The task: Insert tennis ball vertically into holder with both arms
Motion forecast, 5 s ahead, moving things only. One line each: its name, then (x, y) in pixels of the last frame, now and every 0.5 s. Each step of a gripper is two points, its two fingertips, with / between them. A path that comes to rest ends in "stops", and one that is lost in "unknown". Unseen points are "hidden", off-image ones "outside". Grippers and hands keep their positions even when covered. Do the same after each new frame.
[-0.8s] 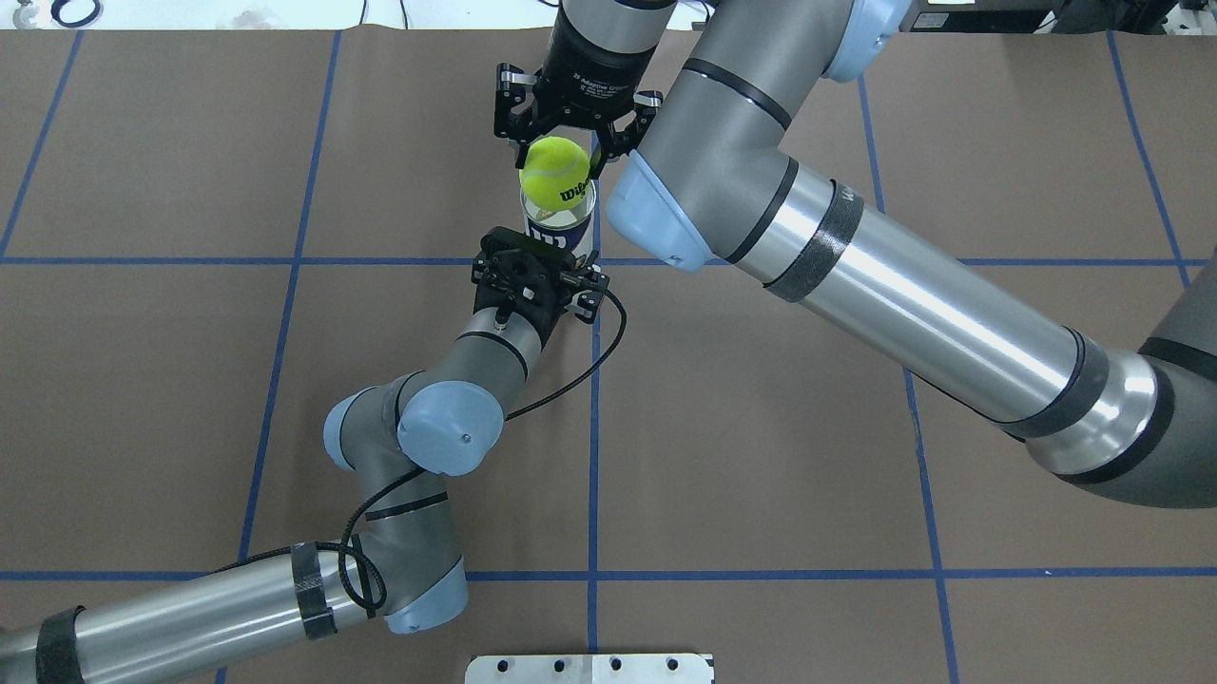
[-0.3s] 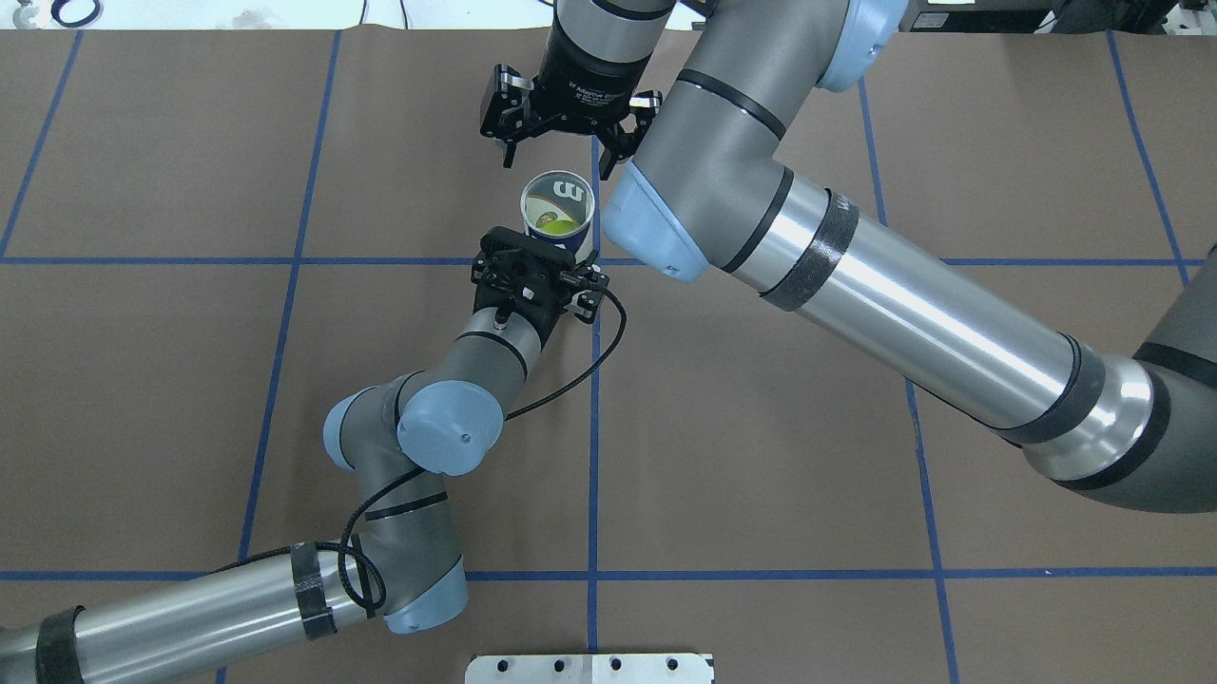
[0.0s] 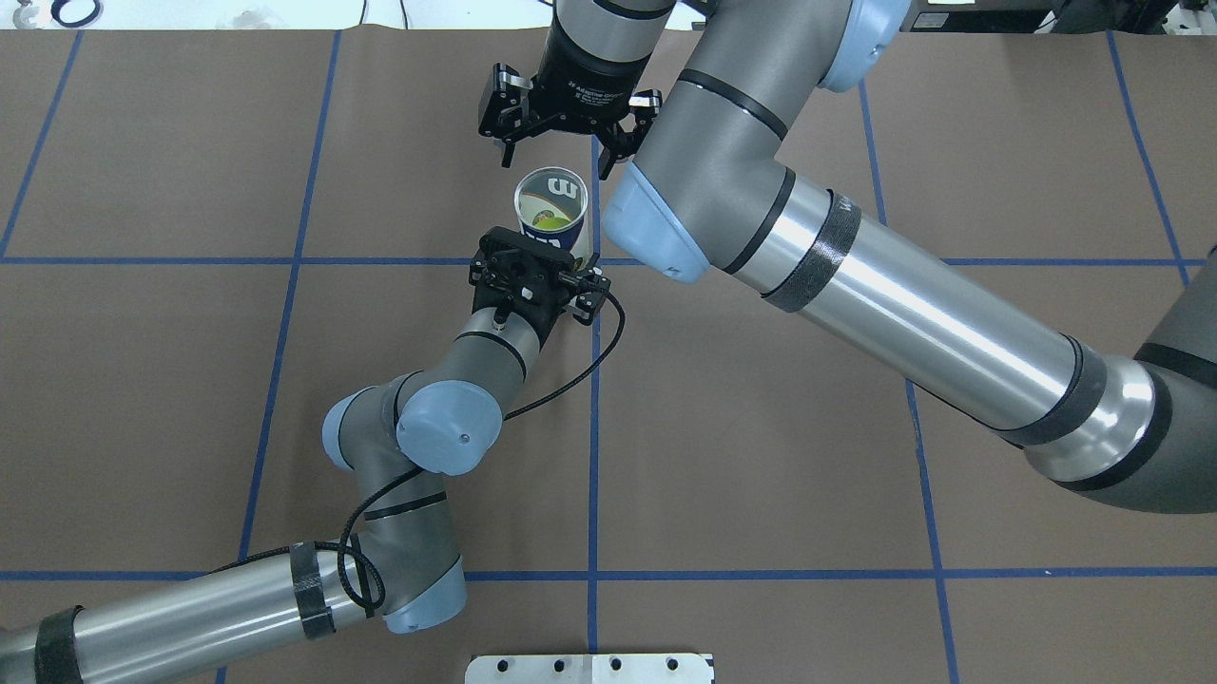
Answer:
robot's left gripper: (527, 233)/(590, 256) (522, 234)/(589, 259) (520, 236)/(587, 261) (507, 252)/(573, 278) (451, 308)/(517, 341) (334, 319)/(400, 351) (139, 227)/(214, 247) outside/(33, 173) outside outside outside
robot's right gripper: (507, 161)/(595, 171) (505, 159)/(593, 170) (505, 159)/(594, 170) (515, 165)/(603, 175) (563, 168)/(648, 179) (702, 129)/(783, 145) (865, 128)/(939, 135) (1105, 175)/(1169, 163) (1207, 215)/outside outside outside

